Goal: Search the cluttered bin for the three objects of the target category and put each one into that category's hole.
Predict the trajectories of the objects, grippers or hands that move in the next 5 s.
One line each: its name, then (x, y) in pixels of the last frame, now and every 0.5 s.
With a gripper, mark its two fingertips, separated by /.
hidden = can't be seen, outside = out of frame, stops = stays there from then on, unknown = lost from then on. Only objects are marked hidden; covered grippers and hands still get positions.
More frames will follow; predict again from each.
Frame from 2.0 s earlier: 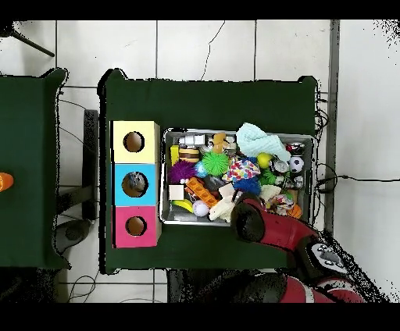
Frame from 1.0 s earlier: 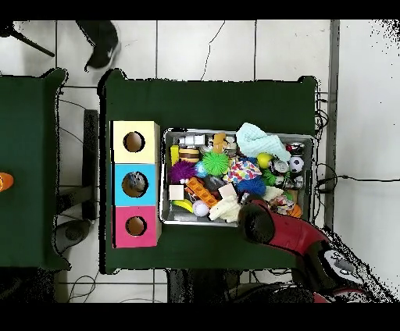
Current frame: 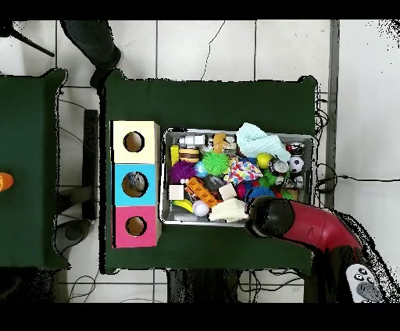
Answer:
cream knitted cloth: (231, 209) (243, 202) (256, 197) (270, 185) (280, 176) (280, 175) (281, 174) (287, 172) (290, 170) stops
blue spiky ball: (261, 196) (277, 189) (291, 177) (303, 163) (307, 149) (298, 146) (294, 146) stops
gripper: (264, 211)/(264, 211) (282, 203)/(282, 203) (294, 193)/(294, 193) (310, 174)/(310, 174) (317, 162)/(317, 162) (309, 156)/(323, 161) (312, 155)/(326, 161) (298, 167)/(312, 173) (276, 172)/(289, 177) (255, 168)/(269, 172) (238, 164)/(251, 167)

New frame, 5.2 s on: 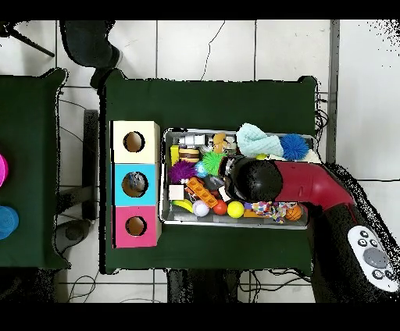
crumpled clear plastic: (216, 184) (216, 184) (216, 184) (216, 184) (216, 184) (217, 184) (220, 184) (224, 185) (225, 185) (224, 186) (219, 190)
polka-dot cloth: hidden hidden hidden (242, 171) (243, 172) (244, 174) (245, 175) (246, 176) (246, 177) (246, 178) (246, 181)
gripper: (233, 164)/(246, 167) (223, 163)/(235, 165) (218, 166)/(230, 168) (215, 171)/(227, 172) (212, 176)/(224, 177) (217, 179)/(228, 180) (222, 178)/(233, 179) (227, 177)/(238, 178) (231, 178)/(236, 179) (229, 179)/(235, 180) (224, 188)/(230, 190)

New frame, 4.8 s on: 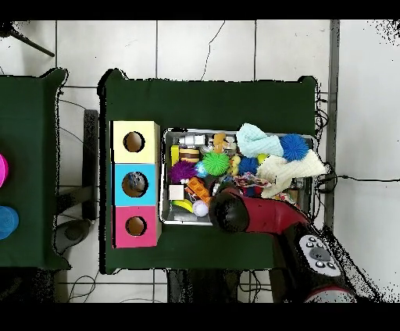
crumpled clear plastic: (222, 187) (214, 196) (204, 201) (192, 202) (178, 202) (158, 198) (143, 190) (140, 185) (140, 185) (138, 182) (135, 181)
gripper: (225, 184)/(231, 185) (222, 197)/(228, 198) (211, 205)/(217, 207) (194, 208)/(201, 210) (178, 204)/(184, 206) (159, 204)/(166, 206) (144, 194)/(151, 196) (142, 188)/(149, 190) (143, 187)/(150, 188) (142, 182)/(149, 184) (133, 181)/(140, 182)

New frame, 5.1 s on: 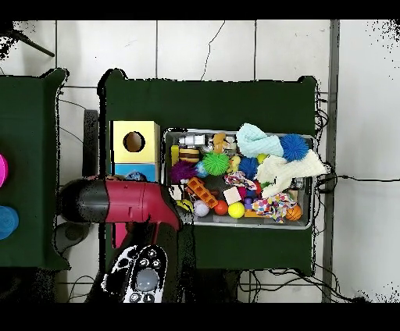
crumpled clear plastic: (134, 181) (138, 179) (148, 176) (151, 177) (147, 182) (147, 179) (148, 176) (144, 178) (137, 182) stops
gripper: (132, 181)/(139, 182) (134, 181)/(141, 183) (154, 173)/(160, 176) (156, 176)/(162, 179) (148, 179)/(154, 181) (148, 176)/(154, 179) (150, 173)/(156, 176) (148, 175)/(154, 178) (138, 180)/(144, 183) (137, 182)/(142, 185) (144, 172)/(152, 177)

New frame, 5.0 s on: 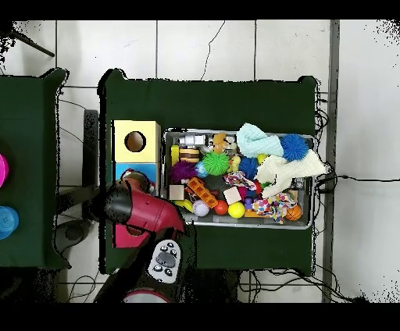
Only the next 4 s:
gripper: (144, 172)/(152, 177) (141, 174)/(152, 180) (137, 181)/(148, 187) (132, 189)/(143, 196) (140, 205)/(151, 214) (198, 193)/(208, 203) (220, 185)/(229, 195) (208, 186)/(219, 195) (218, 178)/(230, 186)

